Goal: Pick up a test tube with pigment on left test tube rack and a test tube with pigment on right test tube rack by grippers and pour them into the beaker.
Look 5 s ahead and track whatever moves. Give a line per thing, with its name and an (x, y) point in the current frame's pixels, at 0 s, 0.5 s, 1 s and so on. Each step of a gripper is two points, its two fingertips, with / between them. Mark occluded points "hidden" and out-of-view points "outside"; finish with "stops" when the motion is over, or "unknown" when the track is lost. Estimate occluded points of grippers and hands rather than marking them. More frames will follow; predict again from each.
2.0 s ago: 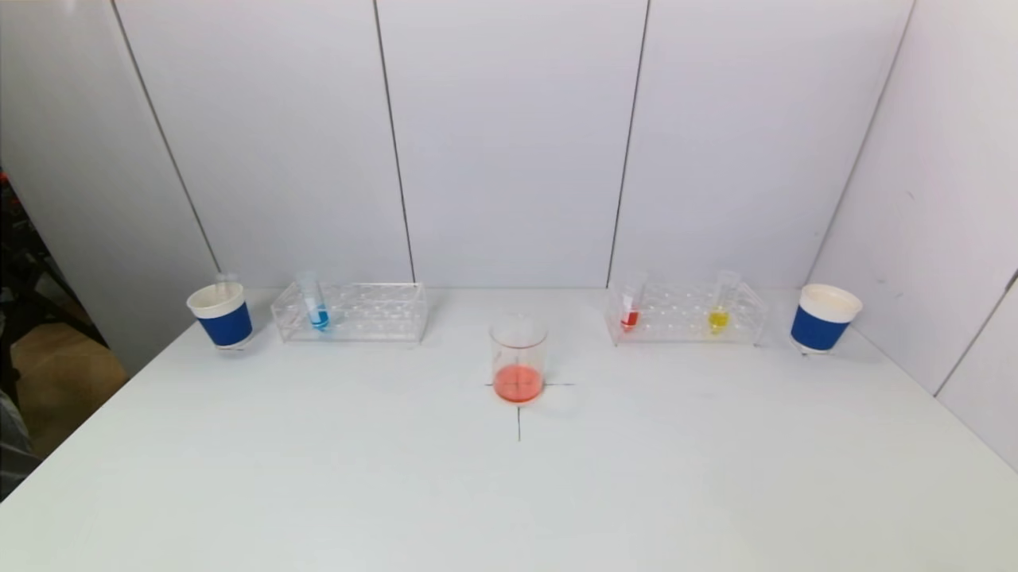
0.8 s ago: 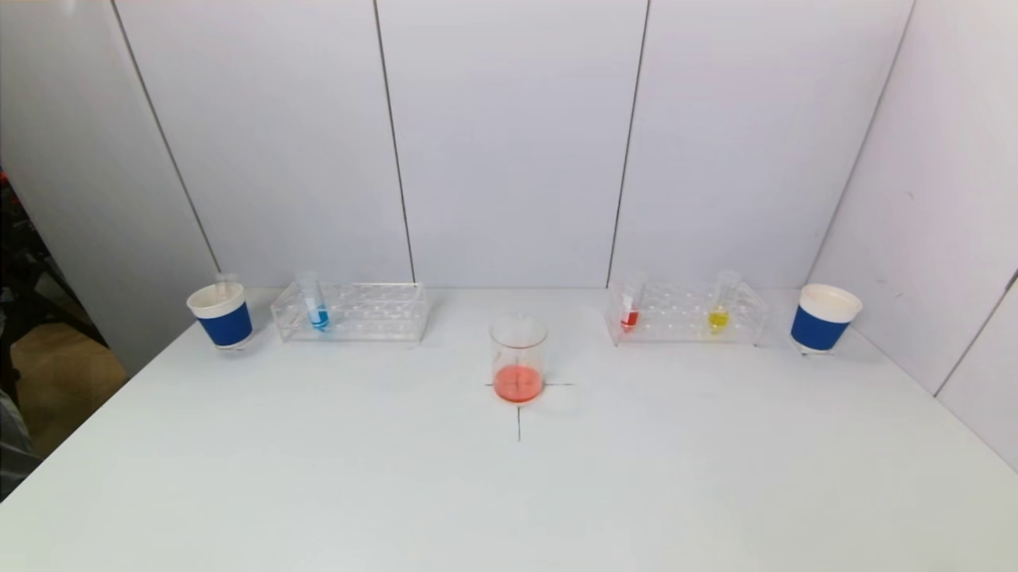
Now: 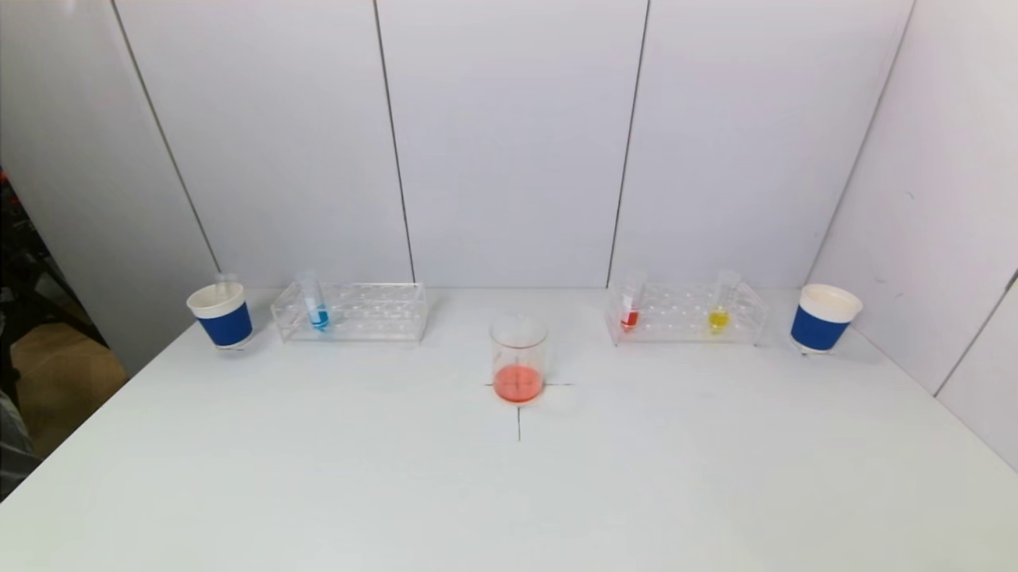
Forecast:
robot's right gripper: outside outside outside outside outside outside outside outside (929, 267)/outside (823, 255)/(914, 260) (758, 272)/(833, 280)

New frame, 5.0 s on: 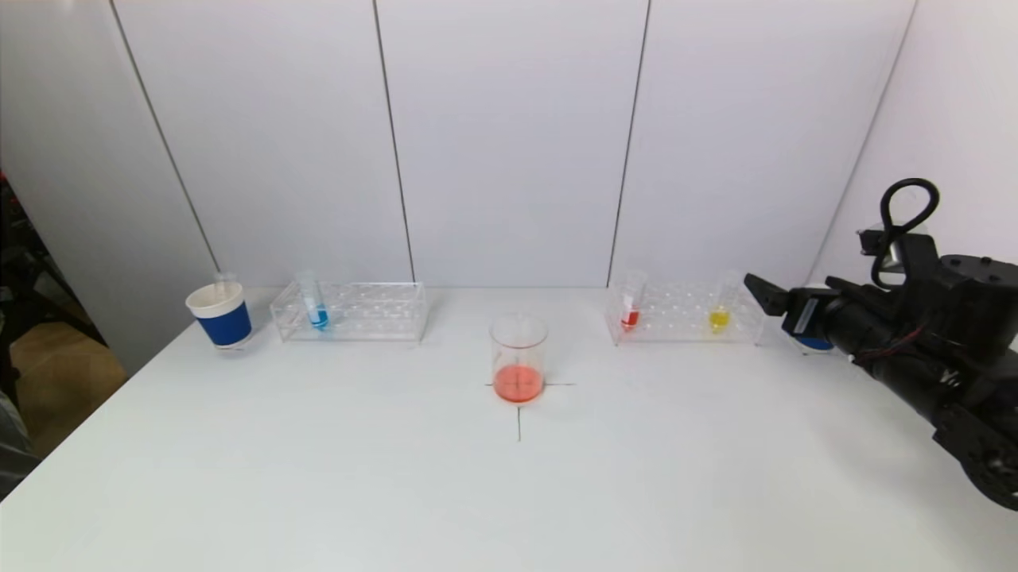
robot's right gripper: (758, 272)/(833, 280) (722, 289)/(790, 295) (715, 289)/(780, 297) (711, 286)/(774, 294) (708, 284)/(770, 291) (705, 281)/(767, 288) (702, 278)/(763, 283) stops

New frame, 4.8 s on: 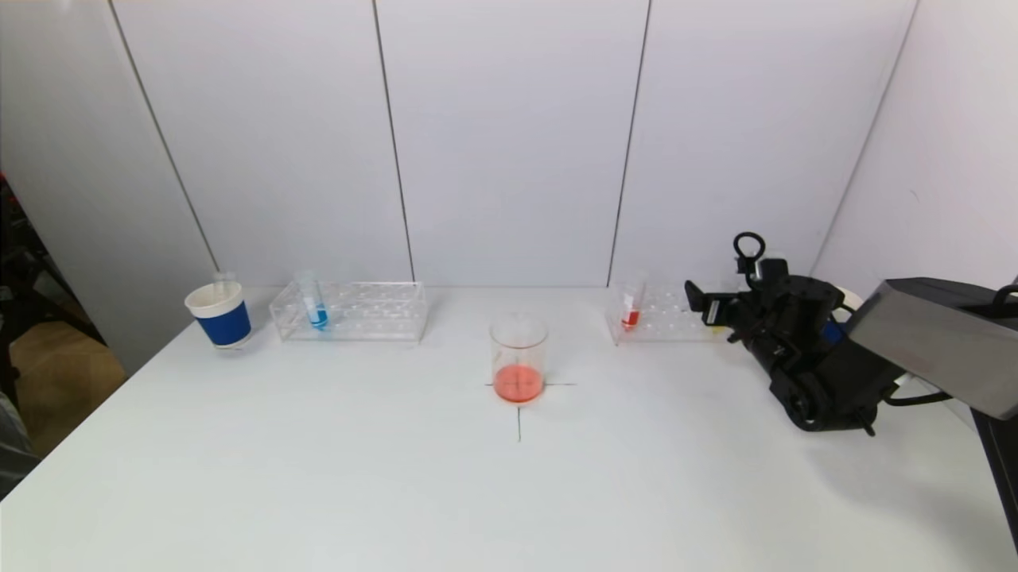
test tube with yellow pigment: (724, 304) (724, 304) (725, 304) (725, 304) (727, 300) (731, 285) (741, 264) (748, 241) (714, 203) (679, 165) (644, 137)
robot's right gripper: (697, 278)/(756, 281) (698, 278)/(755, 281) (717, 280)/(735, 281) (717, 280)/(735, 281) (719, 277)/(737, 277) (724, 262)/(741, 263) (729, 243)/(747, 243) (738, 214)/(757, 214) (734, 164)/(754, 162) (680, 131)/(698, 125) (614, 113)/(630, 102)

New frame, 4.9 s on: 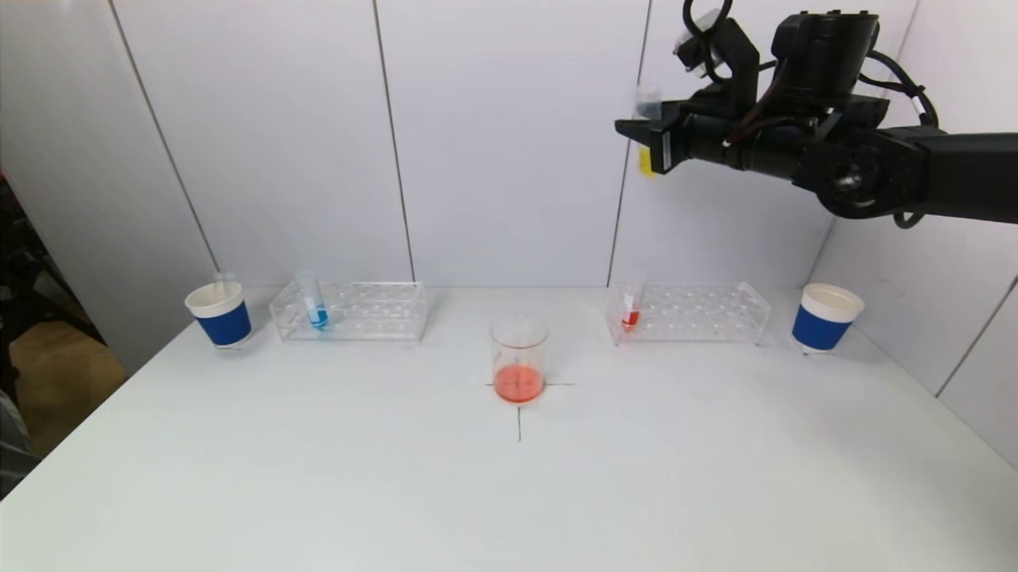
test tube with yellow pigment: (649, 132) (612, 166) (575, 201) (548, 235) (540, 266) (535, 282) (530, 286) (528, 291) (529, 293) (530, 289) (533, 280)
robot's right gripper: (624, 112)/(640, 102) (564, 149)/(577, 133) (528, 208)/(533, 187) (523, 241)/(524, 219) (519, 272)/(516, 251) (517, 285)/(513, 266) (510, 286)/(505, 268) (511, 292)/(504, 275) (513, 292)/(506, 278) (517, 286)/(509, 273) (520, 276)/(511, 264)

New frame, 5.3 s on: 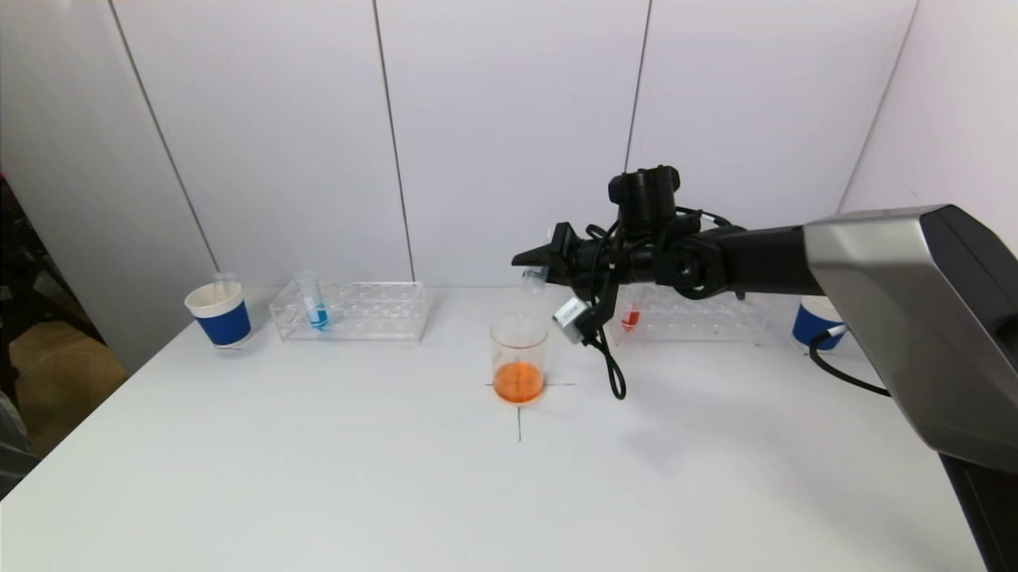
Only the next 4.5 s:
test tube with yellow pigment: (536, 270) (533, 269) (526, 265) (531, 246) (555, 199) (620, 140) (702, 100) (812, 118) (863, 158) (870, 189)
robot's right gripper: (524, 265)/(515, 254) (519, 267)/(511, 254) (506, 267)/(501, 248) (511, 262)/(509, 240) (517, 199)/(523, 180) (575, 131)/(590, 121) (677, 73)/(696, 69) (800, 92)/(821, 91) (850, 133)/(870, 133) (851, 177)/(871, 177)

